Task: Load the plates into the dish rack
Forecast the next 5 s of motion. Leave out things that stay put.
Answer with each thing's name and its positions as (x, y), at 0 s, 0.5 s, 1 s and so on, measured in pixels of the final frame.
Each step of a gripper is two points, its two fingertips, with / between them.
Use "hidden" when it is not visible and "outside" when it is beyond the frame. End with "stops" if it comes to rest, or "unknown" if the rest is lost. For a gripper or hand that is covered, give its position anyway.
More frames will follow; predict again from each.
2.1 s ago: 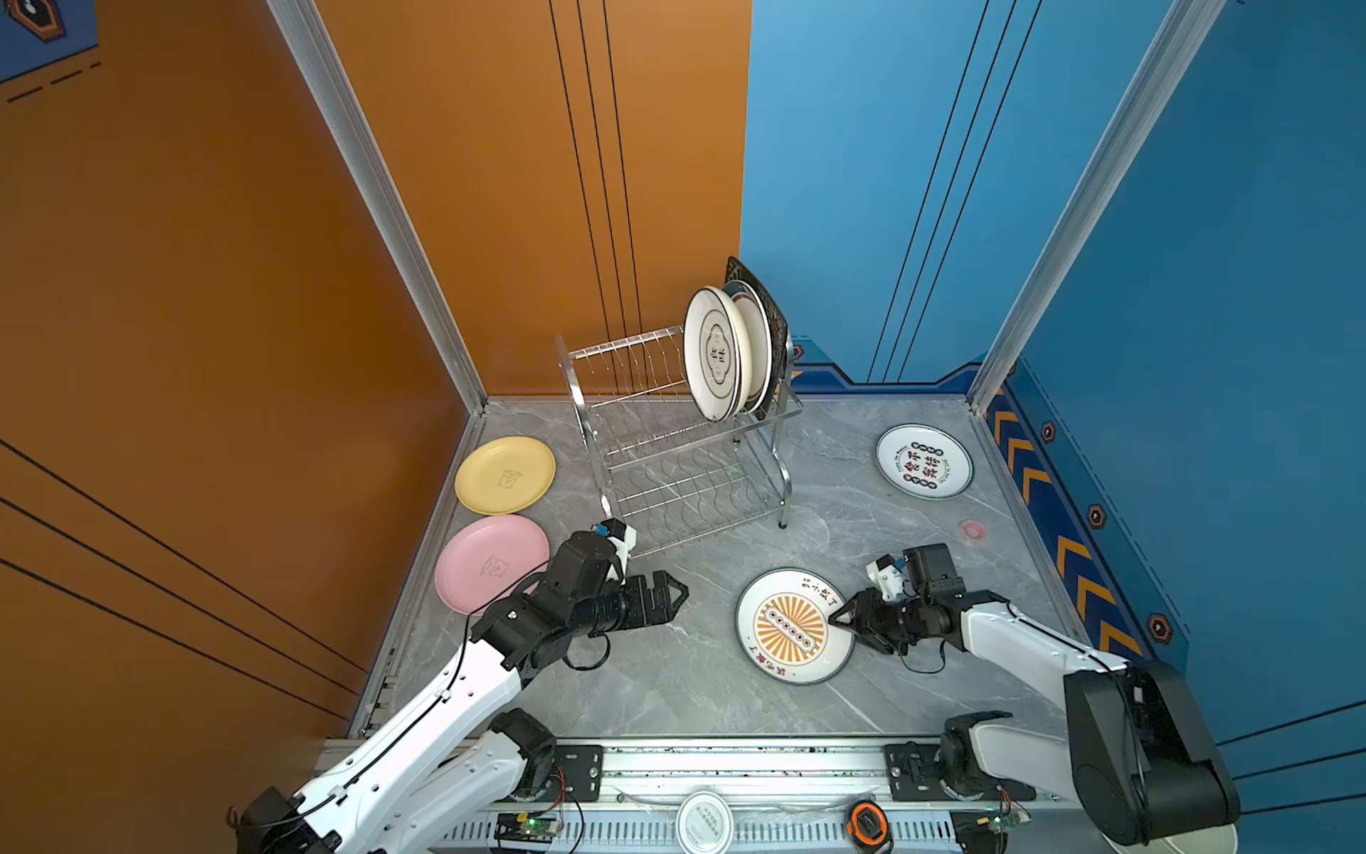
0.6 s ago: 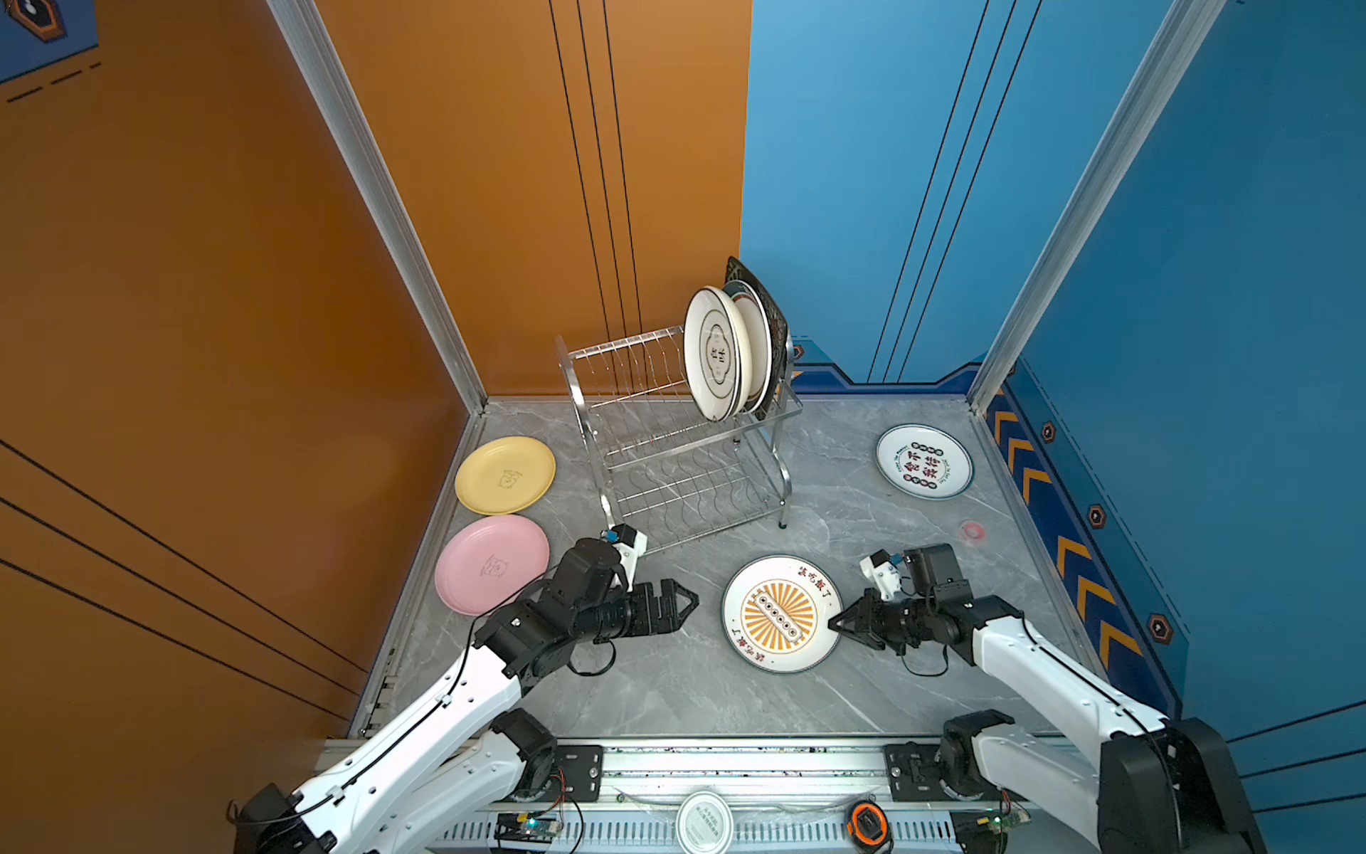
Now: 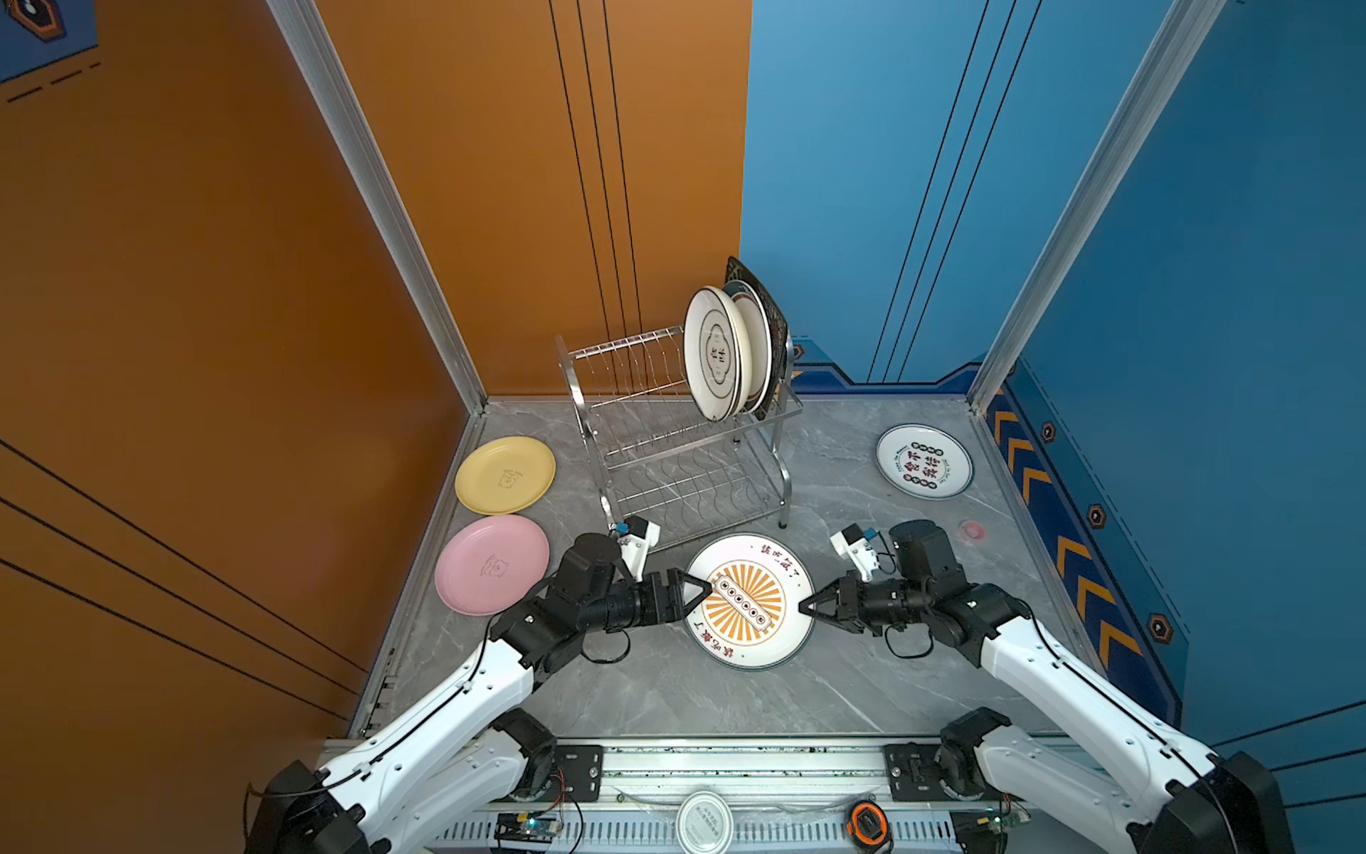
white plate with orange sunburst: (749, 600) (729, 591) (722, 588) (720, 582) (737, 556) (754, 521) (754, 462) (715, 371) (675, 333) (677, 324) (680, 340)
robot's left gripper: (679, 595)/(710, 589) (690, 575)/(697, 572) (687, 571)/(690, 569) (686, 566)/(689, 564) (666, 566)/(686, 553) (619, 576)/(654, 556) (613, 583)/(652, 563) stops
robot's right gripper: (800, 609)/(802, 609) (779, 597)/(780, 598) (758, 572)/(767, 578) (744, 567)/(747, 569) (751, 555)/(753, 556) (798, 506)/(801, 507) (793, 442)/(798, 442) (750, 363)/(755, 362) (701, 328)/(707, 327) stops

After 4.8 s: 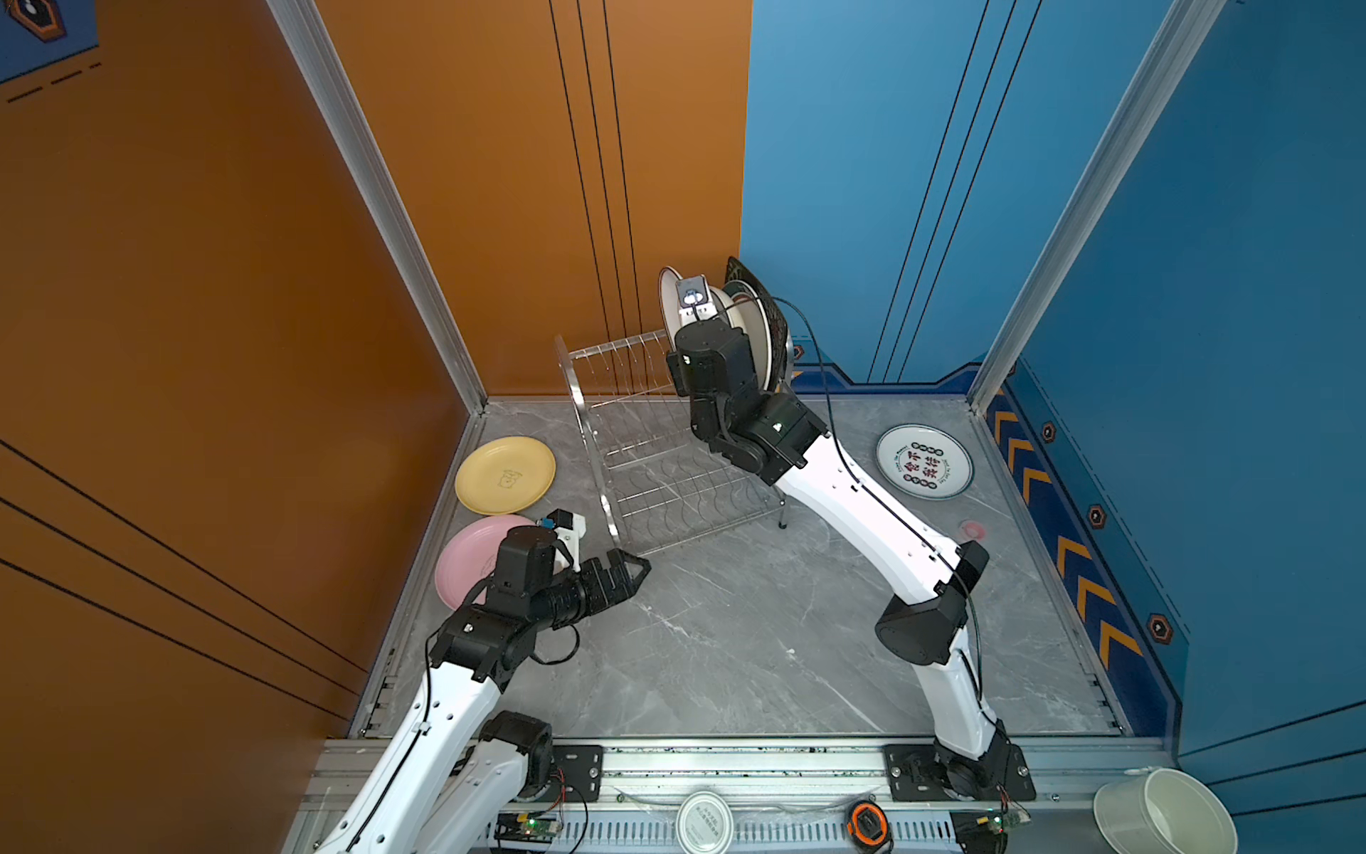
white plate with orange sunburst: (679, 333) (683, 350) (691, 354) stops
robot's left gripper: (608, 586)/(649, 566) (609, 586)/(651, 567) (609, 586)/(651, 568) (608, 586)/(650, 567) (587, 592)/(633, 570) (521, 596)/(573, 563) (471, 557)/(513, 530) (445, 523)/(478, 503) (449, 503)/(466, 494) (450, 509)/(464, 501) (453, 516)/(465, 509)
robot's right gripper: (707, 326)/(712, 325) (708, 343)/(713, 341) (702, 347)/(718, 344) (693, 347)/(731, 338) (709, 362)/(763, 351) (784, 424)/(838, 424) (843, 478)/(888, 493) (836, 480)/(874, 500) (835, 477)/(871, 498) stops

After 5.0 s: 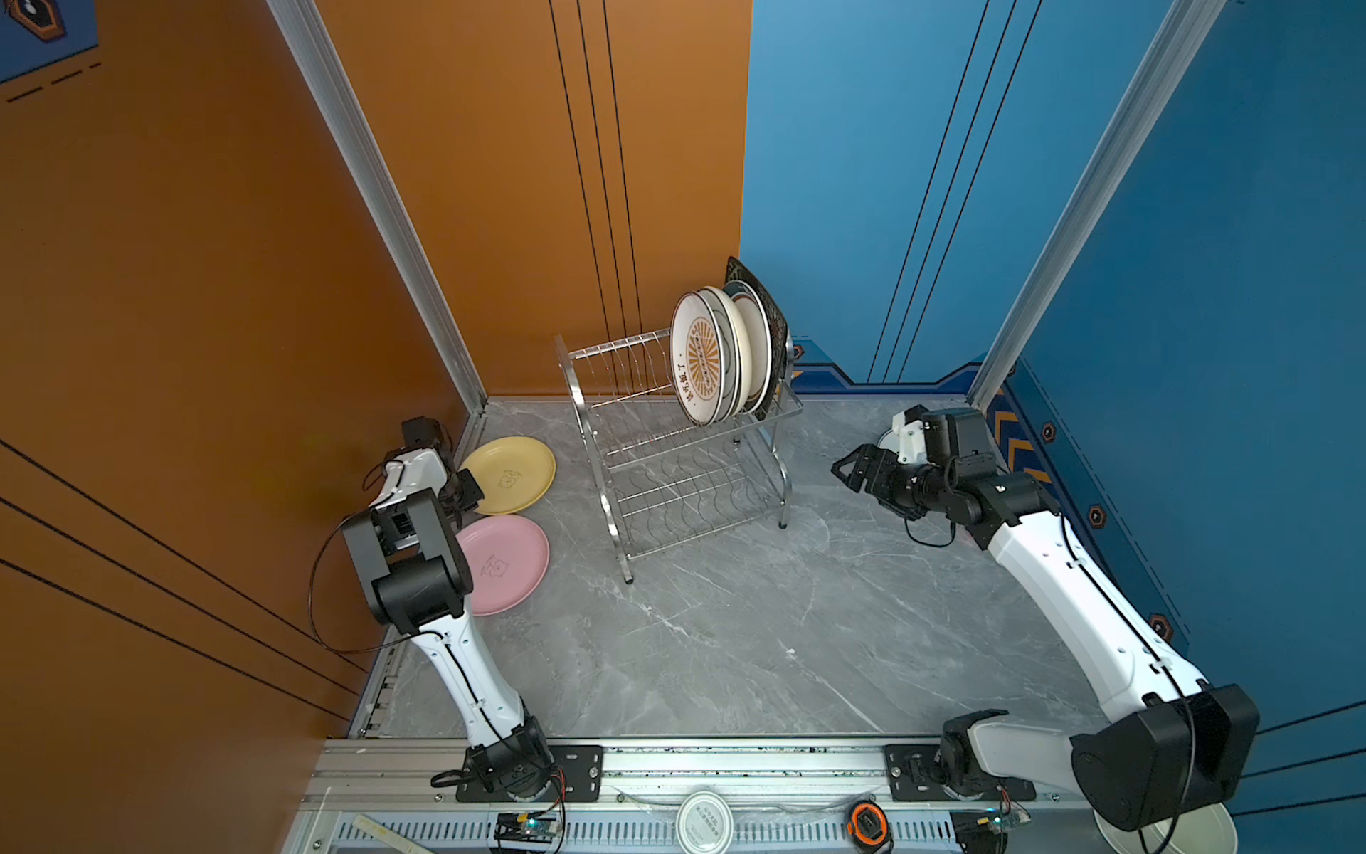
pink plate: (491, 564) (491, 564) (491, 564) (503, 585) (523, 621) (533, 651) (534, 653) (534, 653) (534, 653) (544, 651) (598, 642)
robot's left gripper: (453, 516)/(465, 509) (456, 520)/(468, 514) (459, 524)/(470, 518) (472, 540)/(483, 534) (495, 568)/(506, 562) (503, 600)/(539, 575) (460, 627)/(499, 579) (458, 644)/(494, 593) (467, 662)/(494, 605) (479, 657)/(507, 601) (537, 651)/(570, 601)
robot's right gripper: (834, 468)/(870, 489) (841, 464)/(877, 485) (841, 464)/(877, 485) (843, 465)/(879, 486) (853, 472)/(888, 494) (854, 485)/(889, 506) (854, 485)/(889, 506) (856, 478)/(891, 499) (877, 477)/(911, 501) (880, 479)/(914, 502) (882, 486)/(917, 510)

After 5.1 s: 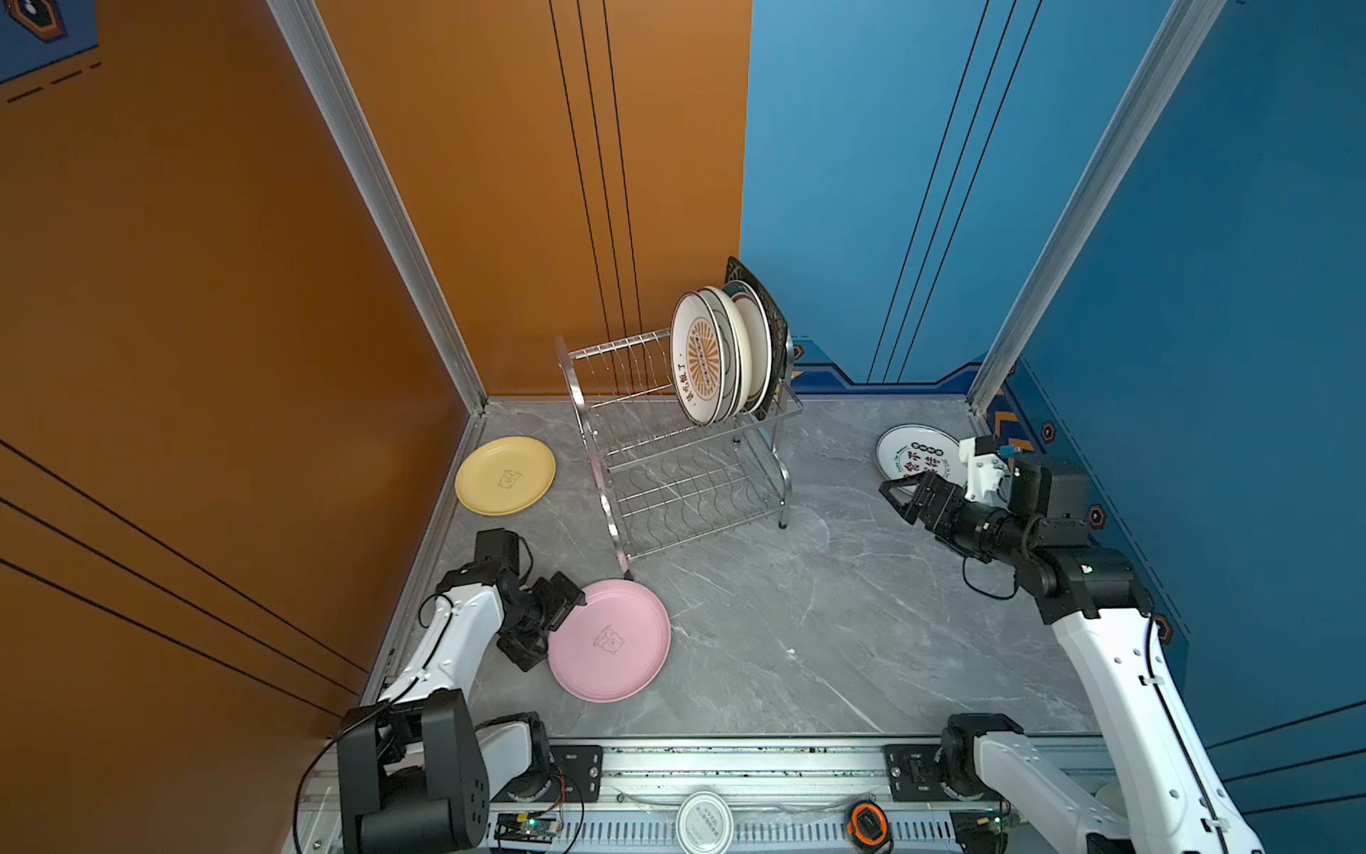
pink plate: (608, 640) (632, 636) (632, 636) (638, 634) (648, 631) (681, 622) (714, 594) (741, 566) (738, 566) (737, 544) (738, 480)
robot's left gripper: (549, 651)/(584, 603) (564, 647)/(610, 609) (568, 638)/(592, 627) (571, 650)/(585, 643) (587, 647)/(594, 645) (619, 626)/(622, 626) (660, 576)/(663, 576) (677, 565)/(680, 565) (672, 563)/(677, 562) (625, 552)/(663, 540) (572, 563)/(617, 536)
robot's right gripper: (882, 487)/(918, 512) (884, 491)/(919, 515) (883, 493)/(919, 518) (883, 496)/(918, 521) (884, 496)/(919, 521) (873, 507)/(908, 531) (791, 551)/(823, 564) (769, 545)/(787, 554) (766, 553)/(770, 555) (767, 527)/(774, 528) (793, 483)/(803, 482)

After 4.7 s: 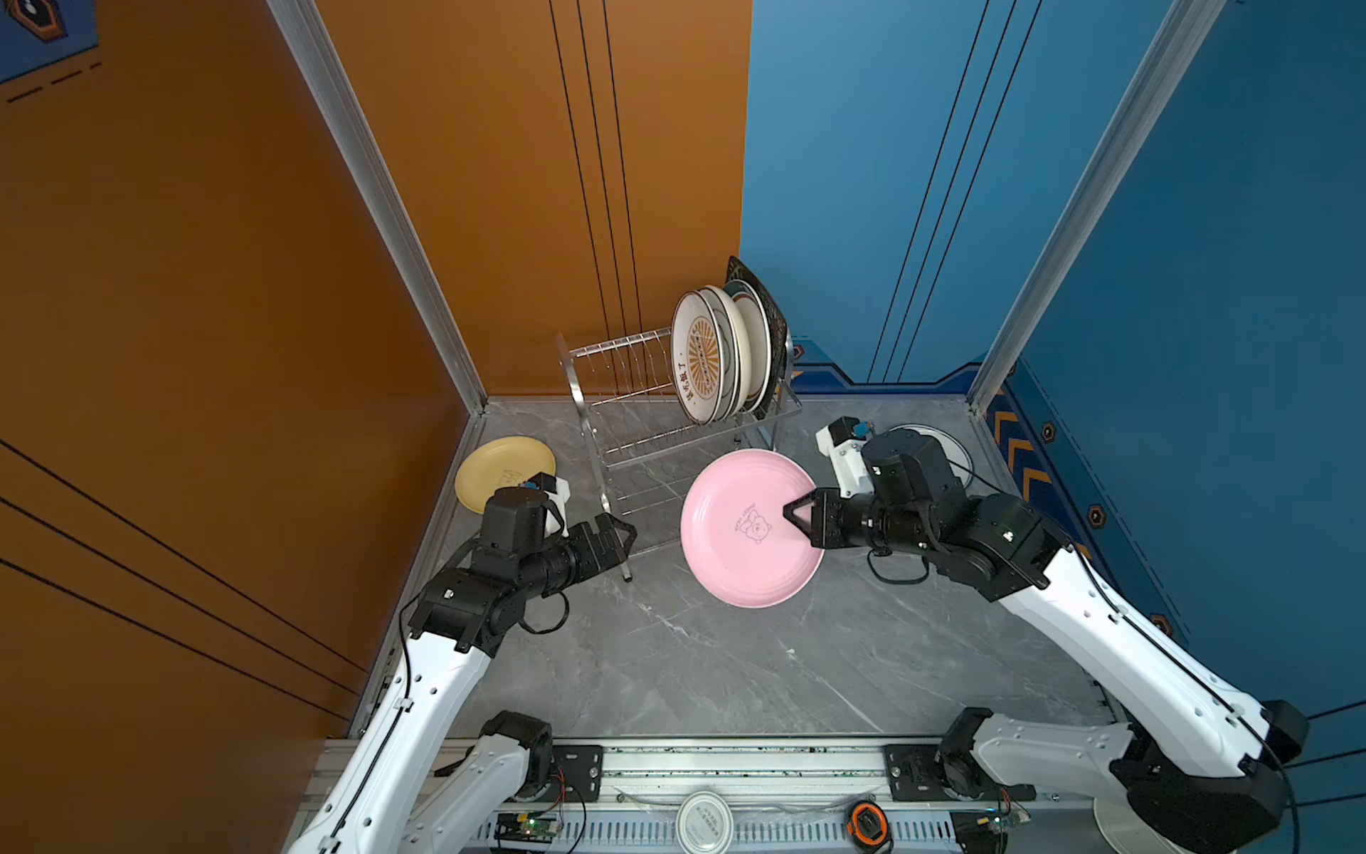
pink plate: (753, 527) (728, 448) (685, 382) (657, 346) (659, 343) (665, 353) (669, 361) stops
robot's left gripper: (590, 554)/(636, 532) (571, 572)/(616, 545) (568, 579)/(614, 552) (567, 585)/(613, 557) (565, 584)/(611, 556) (563, 584)/(609, 556) (562, 584)/(608, 555) (562, 585)/(607, 556) (562, 585)/(607, 557) (579, 588)/(626, 567) (596, 598)/(644, 584)
robot's right gripper: (786, 512)/(793, 512) (777, 449)/(787, 446) (712, 371)/(724, 368) (688, 336)/(699, 334) (688, 340)/(698, 338) (691, 350)/(701, 349) (687, 356)/(704, 353) (671, 368)/(711, 358) (682, 376)/(738, 363) (772, 462)/(826, 455) (885, 487)/(930, 508)

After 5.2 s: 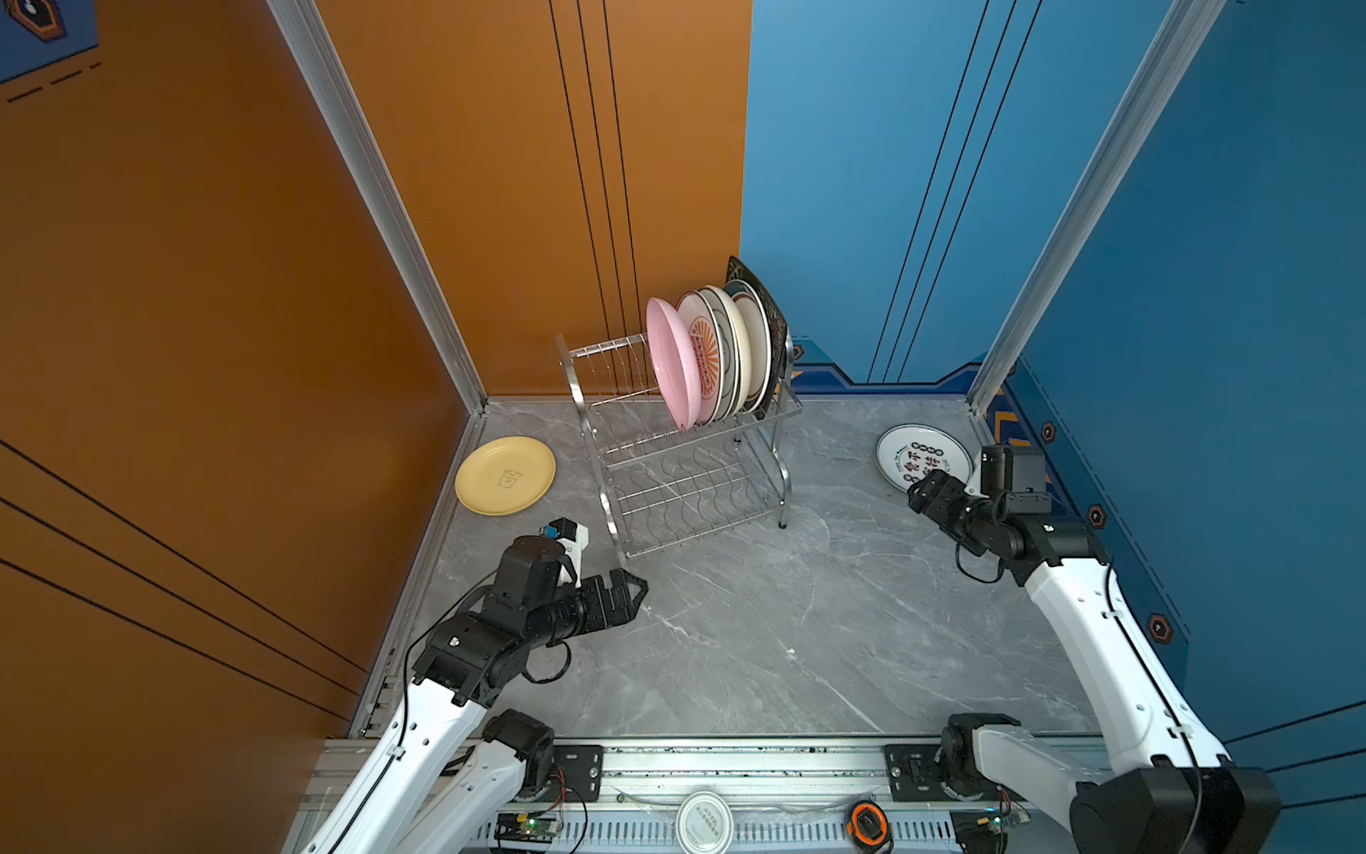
white plate with red characters: (924, 459) (924, 459) (924, 459) (924, 459) (924, 458) (924, 451) (921, 453) (907, 461) (884, 474) (805, 534) (757, 549)
robot's left gripper: (598, 600)/(647, 587) (610, 603)/(658, 592) (612, 602)/(661, 591) (614, 598)/(664, 586) (612, 597)/(662, 584) (613, 596)/(663, 583) (616, 592)/(666, 580) (624, 589)/(674, 580) (643, 586)/(689, 581) (673, 569)/(711, 567) (687, 559)/(712, 556)
robot's right gripper: (910, 490)/(948, 518) (933, 482)/(951, 517) (932, 483)/(939, 510) (932, 484)/(935, 506) (933, 484)/(933, 498) (936, 485)/(936, 488) (934, 489)/(934, 491) (925, 496)/(925, 498) (912, 511)/(913, 514) (849, 560)/(850, 562) (800, 571)/(802, 572)

